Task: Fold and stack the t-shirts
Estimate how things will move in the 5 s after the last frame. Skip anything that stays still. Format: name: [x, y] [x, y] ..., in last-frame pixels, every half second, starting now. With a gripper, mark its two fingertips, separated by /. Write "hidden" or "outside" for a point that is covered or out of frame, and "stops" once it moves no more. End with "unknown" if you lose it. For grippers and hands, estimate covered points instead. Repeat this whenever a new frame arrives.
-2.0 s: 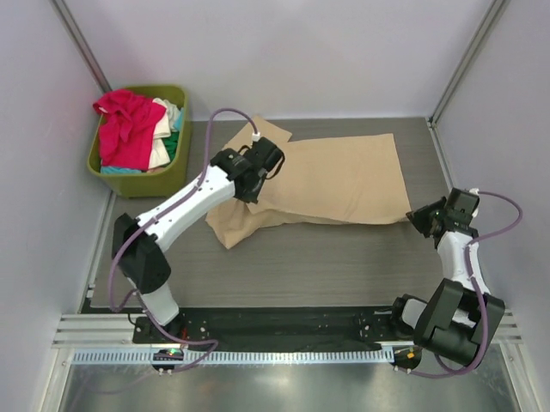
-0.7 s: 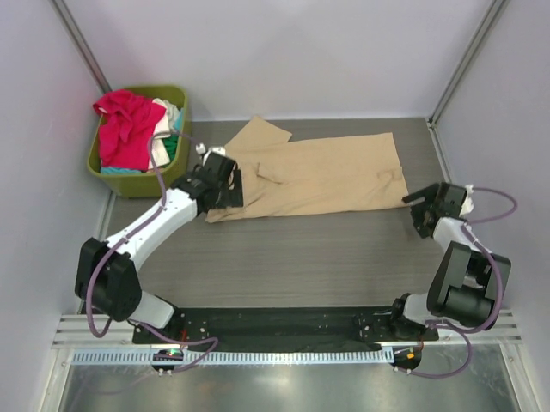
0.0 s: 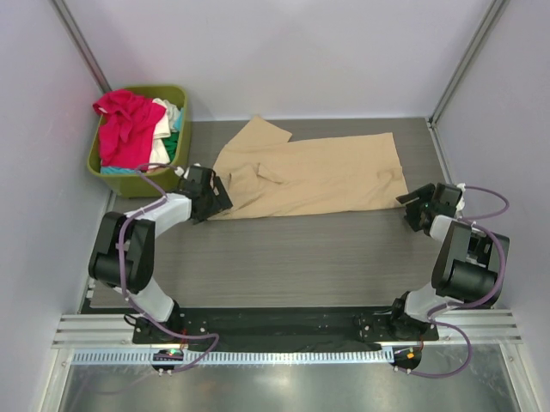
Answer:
tan t-shirt: [309, 173] [309, 173] [309, 173] [308, 181] [307, 195] [307, 203] stops
robot's left gripper: [206, 218]/[228, 206] [199, 222]/[218, 209] [209, 217]/[223, 206] [221, 199]/[221, 199] [213, 195]/[214, 195] [204, 235]/[210, 231] [181, 194]/[201, 179] [217, 134]/[235, 125] [230, 140]/[249, 133] [243, 138]/[254, 133] [252, 139]/[253, 139]
robot's right gripper: [398, 199]/[406, 216] [398, 198]/[405, 214] [397, 201]/[400, 210] [391, 194]/[391, 194] [402, 197]/[402, 197] [405, 237]/[406, 240] [405, 214]/[415, 239] [394, 203]/[404, 225] [375, 201]/[390, 220] [375, 200]/[390, 219] [380, 176]/[397, 195]

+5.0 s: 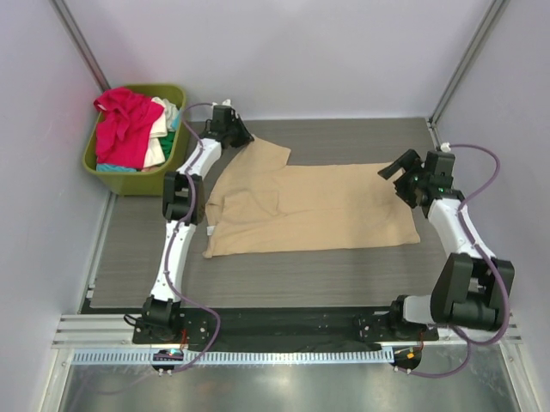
tan t-shirt: [307, 203] [307, 203] [307, 203] [307, 203] [307, 203] [307, 205] [309, 214] [310, 219] [310, 220] [308, 220] [279, 213]
robot's left gripper: [252, 139]/[253, 139] [250, 138]/[250, 138] [251, 138]/[251, 138] [251, 138]/[251, 138] [244, 138]/[244, 138] [236, 141]/[236, 141] [228, 178]/[228, 178] [225, 194]/[225, 194] [198, 224]/[218, 215] [223, 229]/[238, 221] [250, 193]/[262, 187]
robot's right gripper: [380, 173]/[397, 192] [390, 158]/[407, 172] [390, 155]/[404, 164] [395, 162]/[395, 162] [400, 161]/[400, 161] [399, 174]/[399, 174] [412, 183]/[412, 183] [412, 192]/[412, 192] [408, 189]/[426, 209] [364, 193]/[384, 207] [287, 227]/[306, 234]

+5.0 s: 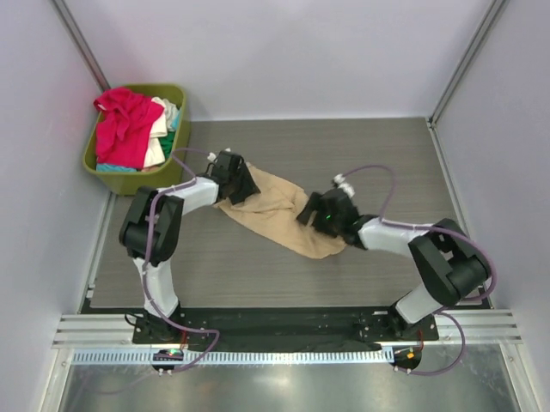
tan t-shirt: [281, 211] [250, 246] [243, 254] [258, 230] [270, 211] [272, 207] [272, 207] [272, 207] [272, 207] [274, 205] [274, 180]
robot's left gripper: [247, 198]/[259, 191] [270, 139]/[287, 134] [212, 180]/[233, 173] [193, 218]/[217, 213] [190, 218]/[214, 213] [198, 221]/[220, 216] [211, 255]/[231, 249] [223, 270]/[239, 265] [232, 279]/[241, 276] [243, 274]/[243, 274] [247, 222]/[247, 222]
robot's right gripper: [297, 221]/[316, 228] [247, 240]/[273, 242] [269, 198]/[294, 202] [266, 170]/[288, 175] [274, 128]/[294, 135] [281, 113]/[305, 117] [298, 260]/[323, 262] [293, 283]/[310, 285] [299, 286]/[303, 287] [306, 286]/[306, 286] [305, 215]/[305, 215]

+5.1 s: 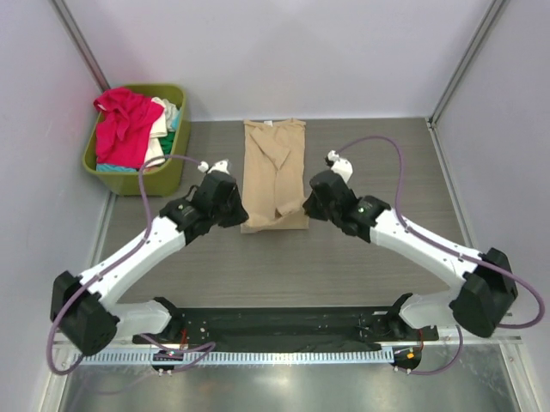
tan t-shirt: [274, 176] [273, 171] [273, 169] [273, 169] [273, 169] [273, 169] [274, 173] [275, 183] [273, 194] [270, 196] [268, 191]
robot's left gripper: [246, 215]/[247, 215] [241, 168]/[241, 167] [245, 162]/[245, 162] [226, 149]/[244, 138] [227, 209]/[245, 198] [234, 215]/[247, 206] [246, 211]/[246, 211] [249, 225]/[249, 225] [243, 236]/[243, 236] [235, 198]/[235, 198] [232, 177]/[232, 176]
robot's right gripper: [306, 205]/[306, 205] [300, 171]/[300, 171] [300, 163]/[301, 164] [299, 127]/[319, 132] [298, 206]/[315, 212] [294, 210]/[305, 213] [298, 213]/[299, 214] [309, 229]/[309, 229] [315, 238]/[316, 238] [306, 190]/[307, 190] [299, 171]/[300, 171]

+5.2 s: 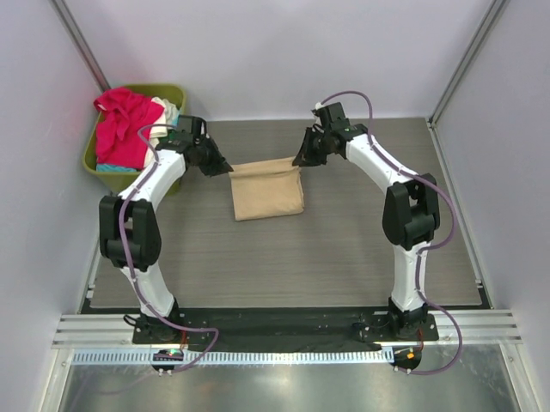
tan t-shirt: [266, 189] [266, 185] [266, 184] [266, 184] [266, 184] [270, 182] [321, 166] [390, 146] [400, 142] [405, 141] [409, 141]
robot's left gripper: [231, 169]/[231, 169] [233, 161]/[234, 161] [219, 156]/[236, 143] [210, 191]/[229, 181] [188, 220]/[210, 212] [184, 225]/[208, 218] [190, 226]/[212, 220] [192, 228]/[214, 221] [194, 229]/[215, 223] [193, 226]/[215, 220] [179, 222]/[208, 213]
robot's right gripper: [296, 164]/[296, 164] [291, 160]/[296, 162] [290, 143]/[307, 151] [281, 163]/[303, 168] [285, 169]/[306, 174] [290, 174]/[290, 174] [359, 158]/[359, 158] [415, 133]/[415, 133] [420, 125]/[435, 122] [421, 114]/[448, 114] [320, 85]/[349, 87]

